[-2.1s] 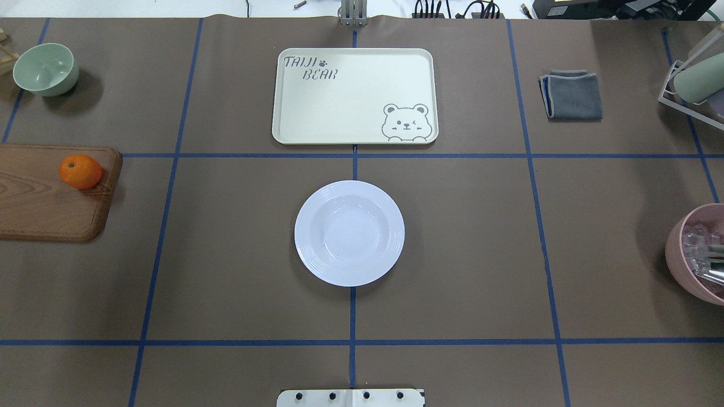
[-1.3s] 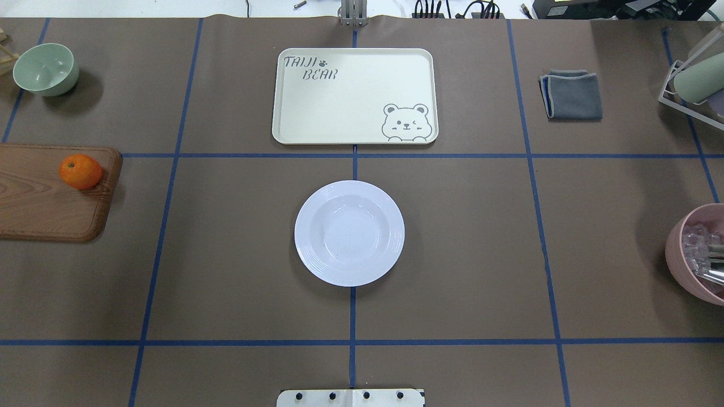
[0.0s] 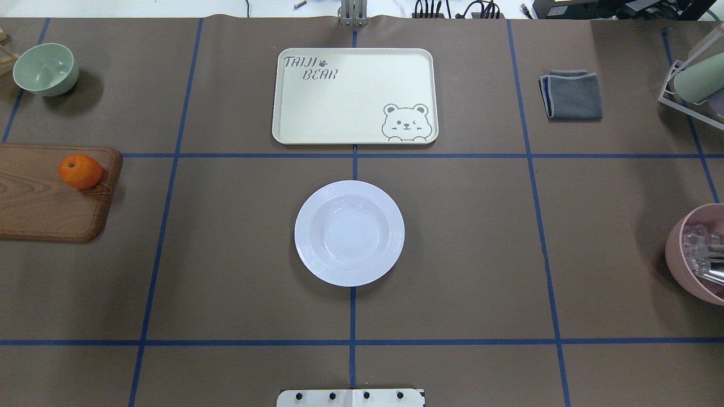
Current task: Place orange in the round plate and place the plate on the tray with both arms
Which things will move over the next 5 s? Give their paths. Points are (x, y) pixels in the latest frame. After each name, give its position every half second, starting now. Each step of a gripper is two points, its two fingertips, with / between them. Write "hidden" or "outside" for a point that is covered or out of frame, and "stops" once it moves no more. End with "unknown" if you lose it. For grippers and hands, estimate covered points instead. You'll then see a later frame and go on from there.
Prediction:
orange: (80, 171) (80, 171) (80, 171) (80, 171) (80, 171) (80, 171) (83, 170) (140, 152) (233, 150) (323, 201) (349, 235)
robot's left gripper: outside outside outside (14, 142)/(58, 145) (42, 157)/(83, 160) (55, 170)/(95, 175) (64, 171)/(98, 175) (102, 143)/(134, 145) (224, 151)/(259, 144) (316, 215)/(350, 206) (332, 243)/(364, 235)
robot's right gripper: outside outside outside outside outside outside outside outside outside (676, 121)/(716, 132) (612, 123)/(650, 137)

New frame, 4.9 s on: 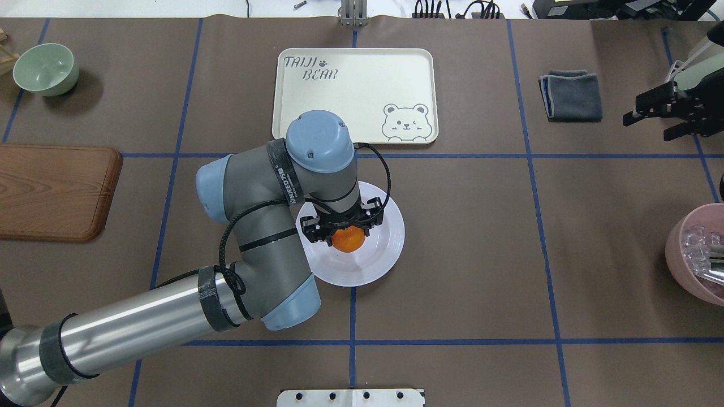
robot's left gripper: (331, 240)/(364, 231) (332, 243)/(364, 236) (334, 237)/(366, 230) (321, 217)/(363, 208) (241, 152)/(287, 146) (159, 94)/(208, 88) (137, 91)/(185, 84) (130, 95)/(178, 89) (128, 97)/(175, 92) stops
robot's right gripper: (626, 123)/(664, 137) (590, 125)/(627, 140) (578, 129)/(616, 144) (570, 135)/(607, 148) (512, 161)/(547, 176) (431, 185)/(463, 203) (408, 196)/(436, 214) (398, 204)/(425, 222) (387, 217)/(414, 234) (378, 220)/(406, 236) (373, 225)/(399, 242)

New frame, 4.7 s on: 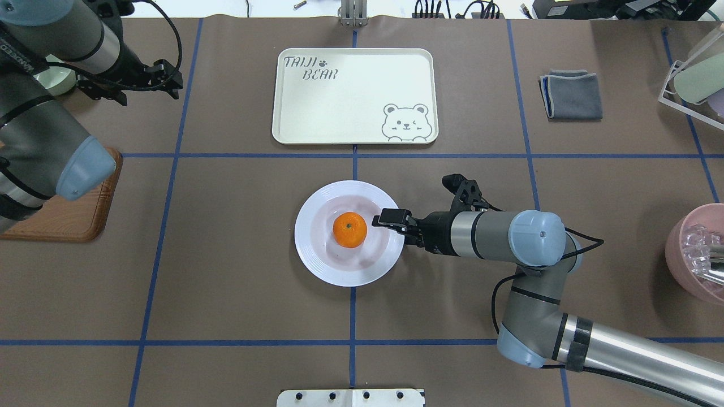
orange: (350, 230) (350, 230) (344, 227) (338, 225) (321, 209) (301, 179) (312, 118) (325, 97) (337, 76) (345, 76) (347, 78)
white round plate: (350, 233) (350, 233) (344, 231) (338, 228) (325, 216) (313, 191) (322, 130) (333, 107) (343, 85) (351, 86) (352, 88)
robot's right gripper: (375, 221)/(402, 238) (373, 227)/(398, 244) (365, 228)/(391, 245) (358, 227)/(383, 244) (357, 225)/(362, 230) (344, 205)/(346, 207) (354, 147)/(355, 150) (363, 92)/(365, 96) (366, 91)/(368, 95) (372, 100)/(383, 113) (418, 93)/(454, 112)

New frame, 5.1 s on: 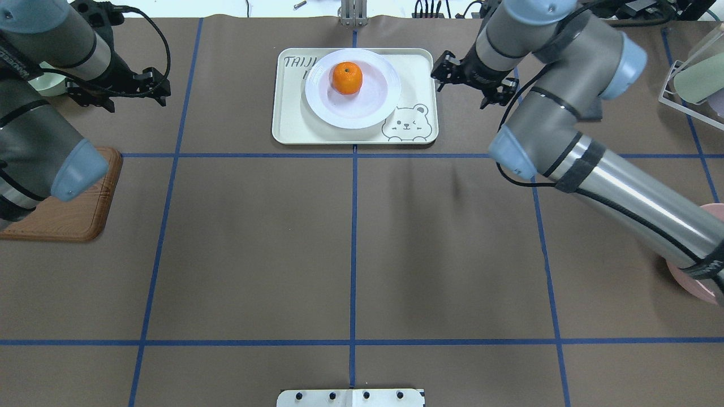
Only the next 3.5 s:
robot's left gripper: (112, 106)/(160, 101) (45, 95)/(94, 96) outside outside outside stops
robot's right gripper: (442, 90)/(481, 105) (583, 84)/(631, 85) outside outside outside outside stops

